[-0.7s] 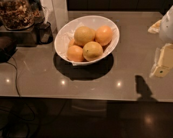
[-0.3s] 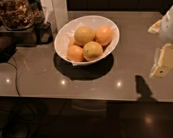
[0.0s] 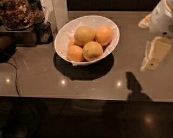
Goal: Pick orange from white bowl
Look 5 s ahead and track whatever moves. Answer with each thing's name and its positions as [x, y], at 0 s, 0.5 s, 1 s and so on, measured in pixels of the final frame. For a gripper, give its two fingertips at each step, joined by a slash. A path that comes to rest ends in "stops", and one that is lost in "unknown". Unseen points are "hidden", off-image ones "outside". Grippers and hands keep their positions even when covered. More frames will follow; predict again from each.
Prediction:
robot gripper: [144, 70]/[140, 25] [122, 59]/[114, 16] [114, 55]/[106, 12] [100, 47]/[97, 9] [94, 45]/[94, 8] [92, 44]/[94, 9] [88, 42]/[94, 10] [85, 40]/[93, 13] [83, 41]/[90, 17] [79, 42]/[86, 20] [78, 44]/[86, 22]

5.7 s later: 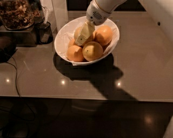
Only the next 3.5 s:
yellowish orange: [84, 36] [84, 36] [84, 36] [85, 35] [87, 34] [90, 32] [97, 27] [105, 30]
robot gripper: [78, 44]/[86, 23] [78, 46]/[86, 25] [78, 45]/[85, 26] [79, 44]/[86, 26] [81, 42]/[88, 25] [83, 40]/[90, 23] [89, 36]/[97, 17] [96, 43]/[104, 18]

